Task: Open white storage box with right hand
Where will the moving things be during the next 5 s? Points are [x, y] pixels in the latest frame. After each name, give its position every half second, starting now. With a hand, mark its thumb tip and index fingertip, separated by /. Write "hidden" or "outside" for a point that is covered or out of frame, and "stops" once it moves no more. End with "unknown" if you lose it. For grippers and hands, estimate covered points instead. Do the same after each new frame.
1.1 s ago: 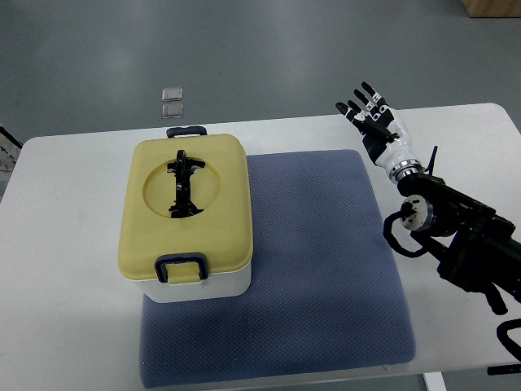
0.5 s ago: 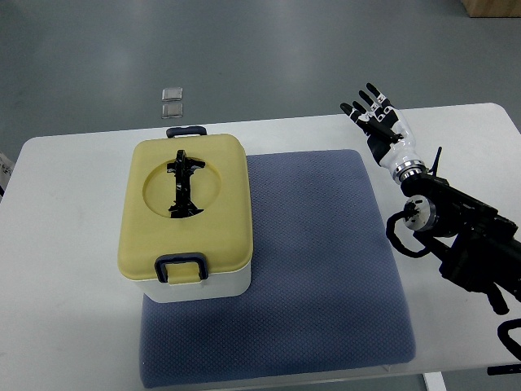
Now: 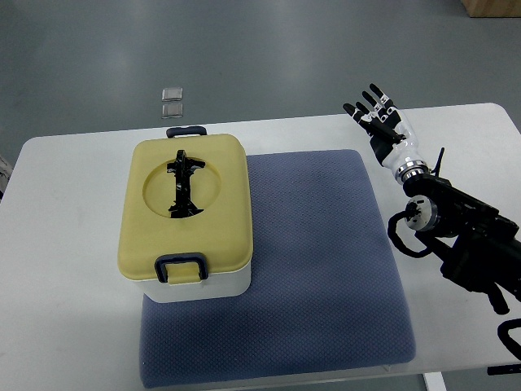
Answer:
yellow lid with black handle: [186, 204] [186, 204] [186, 204] [186, 204] [186, 204] [186, 204] [186, 204] [185, 204] [184, 204] [176, 200] [191, 172]
white and black robot hand: [363, 124]/[345, 106] [363, 107]/[344, 91] [292, 85]/[274, 39] [241, 112]/[206, 63] [217, 165]/[152, 146] [201, 196]/[127, 198] [198, 194]/[146, 201] [194, 191]/[163, 202] [192, 186]/[165, 197] [188, 169]/[163, 178] [209, 131]/[183, 136]

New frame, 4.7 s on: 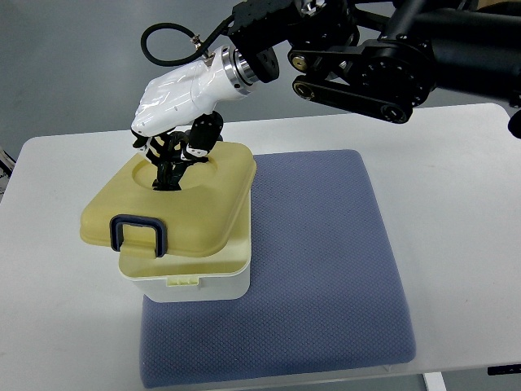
yellow lid with black handle: [170, 196] [205, 156] [244, 125] [294, 137] [321, 160] [337, 181] [332, 197] [326, 209] stops
white and black robot hand: [185, 156]/[160, 164] [226, 114]/[199, 118] [270, 84]/[242, 84] [320, 104]/[296, 102] [350, 134]/[325, 131] [363, 161]/[339, 158] [351, 179]/[328, 177] [344, 192]/[300, 177] [342, 181]/[286, 135] [366, 144]/[329, 115] [388, 111]/[368, 95]

